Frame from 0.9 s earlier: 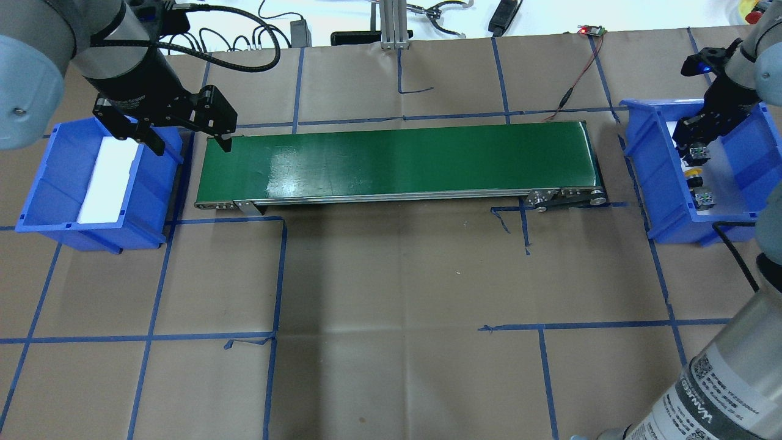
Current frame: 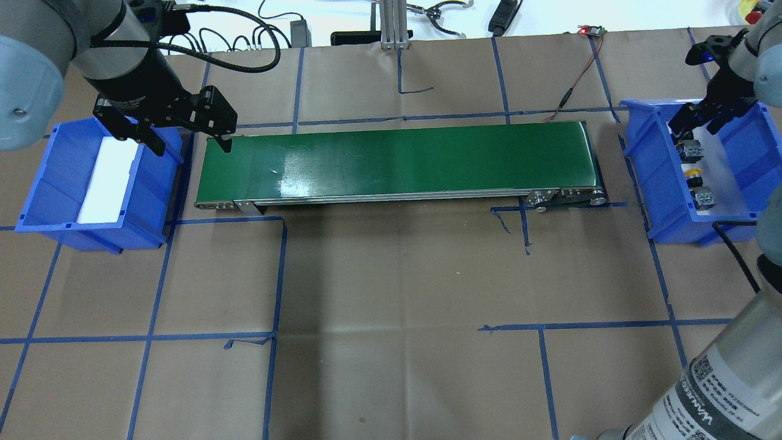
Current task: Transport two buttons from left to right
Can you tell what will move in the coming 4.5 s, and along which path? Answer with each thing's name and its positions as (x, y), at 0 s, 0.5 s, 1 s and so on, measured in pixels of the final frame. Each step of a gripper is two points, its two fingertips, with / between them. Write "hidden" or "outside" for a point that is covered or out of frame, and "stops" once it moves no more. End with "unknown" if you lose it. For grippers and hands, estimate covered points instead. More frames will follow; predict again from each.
robot's right gripper: (681, 132)/(721, 121) (700, 91)/(750, 81) (634, 46)/(699, 40) (576, 80)/(647, 77) (561, 130)/(635, 130) (549, 143)/(620, 145) (548, 142)/(618, 144) stops

